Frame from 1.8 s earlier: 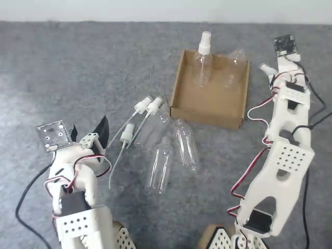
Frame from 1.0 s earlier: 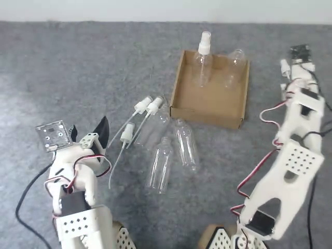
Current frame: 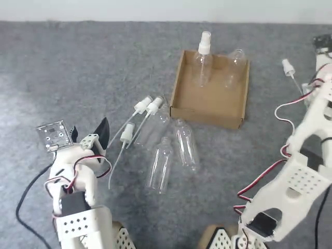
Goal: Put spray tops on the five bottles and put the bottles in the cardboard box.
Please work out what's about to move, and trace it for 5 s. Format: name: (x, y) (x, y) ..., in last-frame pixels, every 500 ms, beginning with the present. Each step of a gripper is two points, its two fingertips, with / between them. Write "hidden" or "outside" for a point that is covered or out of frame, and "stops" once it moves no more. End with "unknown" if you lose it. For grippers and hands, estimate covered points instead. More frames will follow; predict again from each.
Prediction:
white spray top with tube: (295, 81) (292, 78) (290, 75) (289, 75) (285, 80) (282, 84) (282, 84) (283, 81) (283, 79) (287, 86) (289, 90)
right gripper: (311, 101)/(330, 96) (301, 89)/(322, 84) (290, 77)/(315, 71) (286, 78)/(305, 73) (289, 88)/(303, 83) (297, 92)/(314, 86) (285, 86)/(305, 80) (273, 84)/(294, 78) (274, 85)/(289, 81) (289, 96)/(299, 92) (298, 115)/(310, 111)

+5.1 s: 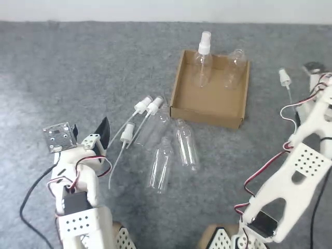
white spray top with tube: (289, 91) (289, 91) (289, 91) hidden hidden (299, 116) (305, 122) hidden hidden hidden hidden
left gripper: (75, 124)/(106, 117) (75, 124)/(106, 117) (75, 124)/(106, 117) (75, 124)/(106, 117) (75, 124)/(106, 117) (75, 124)/(106, 117) (76, 124)/(107, 117) (78, 125)/(110, 119) (81, 125)/(113, 120) stops
right gripper: (300, 119)/(312, 115) (304, 100)/(320, 94) (295, 88)/(314, 81) (278, 90)/(296, 84) (283, 99)/(295, 95) (293, 111)/(300, 108) (295, 120)/(302, 117) (289, 131)/(297, 129) (284, 143)/(292, 141) (283, 145)/(290, 142) (285, 129)/(294, 127)

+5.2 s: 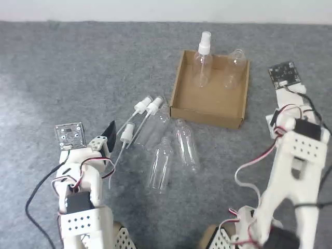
white spray top with tube: hidden (283, 54) (272, 26) (265, 21) (261, 21) (256, 29) (251, 39) (245, 48) (239, 55) stops
right gripper: (286, 120)/(296, 117) (278, 39)/(294, 38) (276, 6)/(291, 6) (271, 0)/(286, 0) (267, 0)/(282, 0) (261, 3)/(280, 5) (254, 8)/(277, 12) (251, 12)/(278, 17) (252, 14)/(282, 21) (222, 76)/(253, 74) (172, 148)/(197, 136)

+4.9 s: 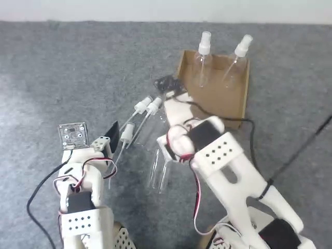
clear plastic bottle: hidden hidden (180, 147) (204, 147) (255, 153) hidden hidden hidden (290, 156) (281, 155) (274, 154)
clear plastic bottle: (160, 166) (160, 166) (156, 167) (153, 169) stops
right gripper: (172, 146)/(198, 134) (170, 156)/(195, 144) (175, 160)/(193, 151) (203, 167)/(220, 160) (251, 173)/(269, 170) (274, 176)/(292, 175) (277, 176)/(296, 176) (277, 174)/(299, 176) (274, 174)/(297, 175) (263, 173)/(287, 172) (254, 173)/(279, 169)

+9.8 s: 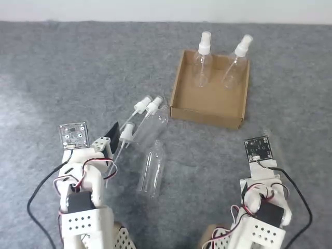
left gripper: (85, 126)/(118, 122) (89, 127)/(122, 124) (92, 128)/(126, 126) (92, 128)/(126, 126) (93, 128)/(126, 126) (93, 128)/(127, 126) (93, 128)/(127, 126) (93, 128)/(127, 126) (88, 128)/(122, 125) (81, 128)/(115, 126) (96, 123)/(124, 129)
right gripper: (254, 173)/(279, 169) (252, 173)/(277, 167) (253, 169)/(278, 161) (264, 154)/(287, 146) (279, 151)/(299, 144) (295, 155)/(312, 150) (303, 163)/(320, 158) (299, 163)/(316, 157) (296, 163)/(313, 158) (281, 159)/(299, 152) (259, 159)/(276, 150)

